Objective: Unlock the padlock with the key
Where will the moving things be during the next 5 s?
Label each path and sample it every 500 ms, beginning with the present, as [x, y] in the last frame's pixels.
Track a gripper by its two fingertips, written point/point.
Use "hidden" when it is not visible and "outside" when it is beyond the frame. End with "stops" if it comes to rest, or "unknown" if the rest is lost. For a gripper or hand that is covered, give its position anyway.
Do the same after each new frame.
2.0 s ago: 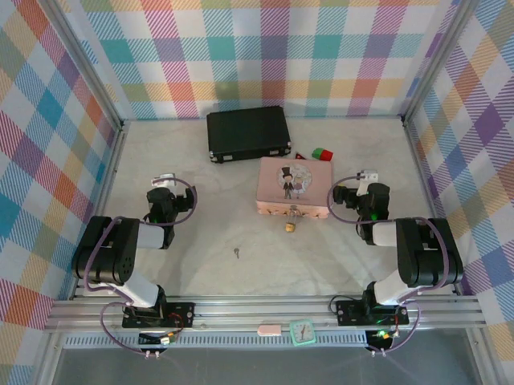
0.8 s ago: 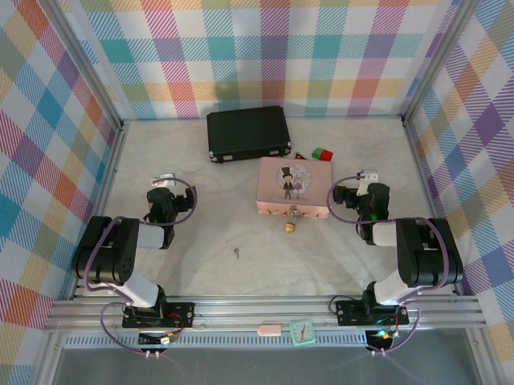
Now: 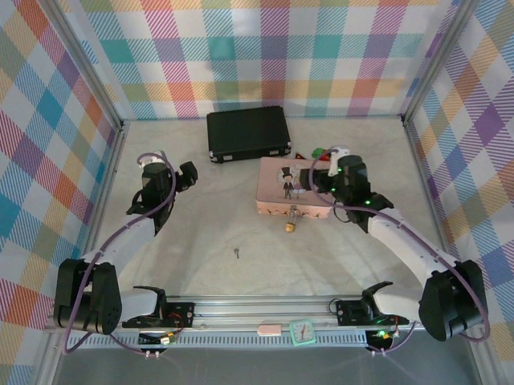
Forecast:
small metal key: [237, 253] hidden hidden hidden hidden hidden hidden [240, 193] [240, 197] [240, 198] [235, 189]
robot's left gripper: [164, 176]/[188, 166] [166, 200]/[188, 185] [162, 206]/[185, 191] [162, 206]/[184, 190] [161, 204]/[183, 189] [182, 193]/[198, 180] [226, 191]/[233, 173] [247, 193]/[249, 175] [247, 196]/[249, 182] [246, 190]/[246, 190] [238, 179]/[238, 179]
robot's right gripper: [305, 171]/[332, 170] [230, 234]/[244, 224] [230, 255]/[240, 249] [234, 253]/[242, 249] [236, 252]/[238, 251] [246, 224]/[246, 224] [247, 192]/[247, 192] [244, 194]/[244, 194] [245, 199]/[245, 199] [245, 200]/[245, 200] [246, 195]/[255, 183]

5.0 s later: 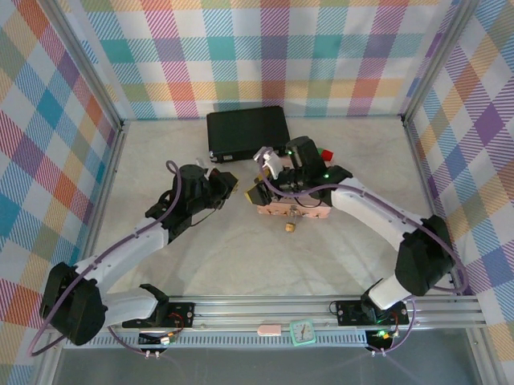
small metal key: [235, 189] hidden hidden hidden [243, 171] [244, 173] [249, 181] [251, 186] [245, 183] [236, 187] [226, 189]
robot's left gripper: [237, 179]/[237, 179] [241, 162]/[241, 161] [241, 156]/[241, 156] [242, 156]/[243, 156] [244, 157]/[244, 157] [238, 160]/[243, 158] [247, 164]/[252, 165] [255, 174]/[256, 175] [245, 170]/[245, 170] [233, 174]/[233, 174] [222, 176]/[222, 176]
robot's right gripper: [246, 194]/[255, 183] [243, 183]/[253, 183] [244, 180]/[249, 180] [243, 178]/[247, 176] [241, 177]/[243, 177] [244, 180]/[244, 180] [251, 190]/[251, 190] [254, 191]/[254, 190] [259, 182]/[276, 171] [316, 176]/[341, 180] [306, 180]/[326, 183]

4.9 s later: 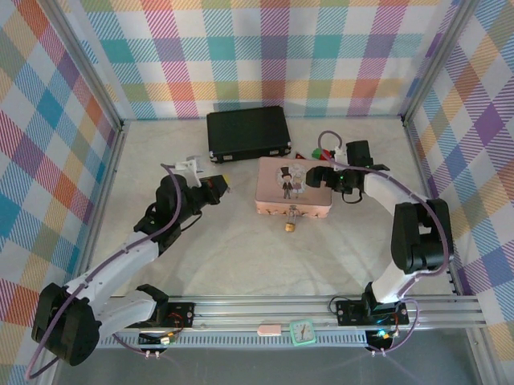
small metal key: [228, 188] [219, 189] [233, 185] [247, 171] [252, 166] [252, 166] [252, 167] [251, 168] [265, 184] [280, 200] [289, 210]
pink case with cartoon couple: [293, 187] [263, 190] [249, 191] stops
brass padlock: [291, 225] [274, 221] [263, 222] [261, 222] [261, 222] [261, 222] [261, 222] [261, 222] hidden hidden hidden
robot's left gripper: [225, 176]/[225, 176] [215, 175]/[215, 175] [223, 175]/[223, 175] [245, 161]/[245, 161] [252, 158]/[252, 158] [253, 158]/[253, 158] [252, 158]/[252, 158] [250, 159]/[251, 159] [228, 180]/[239, 177] [245, 231]/[261, 230] [254, 229]/[267, 226]
robot's right gripper: [309, 180]/[330, 184] [281, 184]/[299, 183] [266, 168]/[284, 165] [266, 175]/[276, 173] [257, 174]/[260, 173] [254, 174]/[256, 173] [252, 174]/[253, 173] [252, 173]/[252, 173] [268, 184]/[269, 184] [289, 210]/[289, 210] [292, 215]/[293, 215]

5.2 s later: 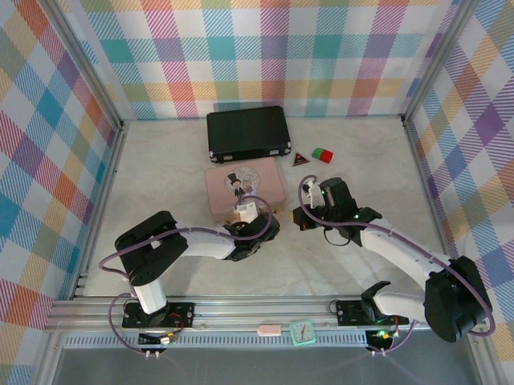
small metal key: [289, 210] [285, 217] [280, 226] [275, 230] [273, 228] [272, 226] [274, 223] [276, 219] stops
pink case with cartoon couple: [246, 191] [244, 190] [242, 188] [241, 186] [243, 182] [246, 179] [248, 177] [252, 175] stops
robot's left gripper: [255, 226]/[268, 222] [262, 219]/[264, 218] [262, 221]/[264, 219] [263, 219]/[264, 218] [265, 216]/[266, 214] [266, 215]/[268, 213] stops
robot's right gripper: [293, 215]/[293, 215] [291, 215]/[291, 215] [286, 233]/[286, 233] [278, 236]/[278, 236] [277, 231]/[277, 231] [276, 229]/[276, 229] [277, 227]/[277, 227] [278, 221]/[278, 221] [284, 221]/[284, 221] [282, 223]/[282, 223] [280, 224]/[280, 224]

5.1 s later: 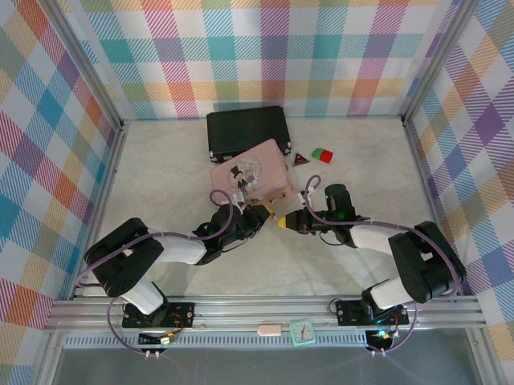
small metal key: [277, 220] [275, 219] [276, 216] [278, 214] [282, 211] [284, 212] [282, 209] stops
pink case with cartoon couple: [252, 176] [253, 176] [254, 174] [258, 171] [263, 169] [265, 168] [264, 168] [263, 171] [265, 179] [262, 185] [263, 183]
brass padlock: [269, 211] [269, 210] [269, 208] [271, 205] [275, 203] [277, 204] [276, 203] [274, 203] stops
robot's left gripper: [269, 212]/[270, 210] [270, 212]/[270, 210] [270, 209]/[271, 207] [272, 206]/[272, 205] [278, 204]/[279, 203] [280, 205]/[281, 204] [278, 205]/[279, 204] [277, 206]/[278, 204] [274, 205]/[275, 204] stops
robot's right gripper: [279, 224]/[279, 224] [277, 224]/[277, 224] [277, 221]/[277, 221] [279, 217]/[279, 217] [284, 215]/[284, 215] [286, 215]/[286, 215] [285, 212]/[285, 212] [282, 211]/[283, 212] [280, 210]/[281, 211] [286, 205]/[292, 213] [290, 209]/[297, 217]

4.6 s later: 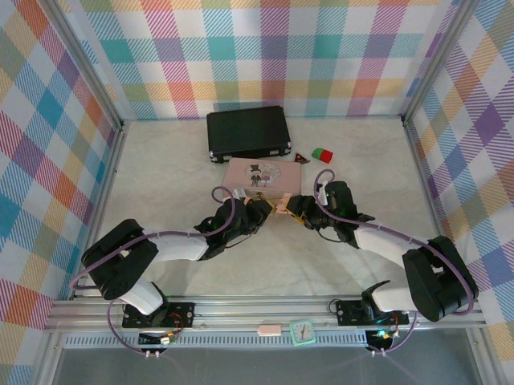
small metal key: [278, 211] [279, 210] [281, 205] [283, 206] [282, 206] [282, 205] [283, 201] [284, 195] [288, 199] [288, 213] [284, 221]
pink case with cartoon couple: [261, 185] [263, 182] [265, 180] [265, 180] [265, 179] [265, 178] [266, 176] [268, 175] [275, 179] [279, 187] [279, 191]
brass padlock: [269, 205] [271, 204] [273, 199] [274, 199] [274, 199] [274, 199] [275, 195] [276, 190] [280, 194] [281, 207] [277, 215]
robot's left gripper: [271, 207]/[272, 206] [274, 206]/[275, 205] [276, 202]/[277, 201] [278, 203]/[278, 201] [278, 203]/[278, 201] [277, 202]/[278, 201] [279, 199]/[280, 198] [279, 191]/[280, 190] [282, 194]/[283, 194] [278, 216]/[280, 215] [266, 226]/[275, 217]
robot's right gripper: [286, 206]/[293, 213] [289, 212]/[295, 220] [281, 214]/[284, 219] [284, 208]/[287, 212] [283, 207]/[284, 209] [283, 207]/[283, 207] [284, 205]/[284, 205] [284, 197]/[284, 197] [287, 194]/[287, 203] [297, 200]/[306, 211] [288, 205]/[302, 211]

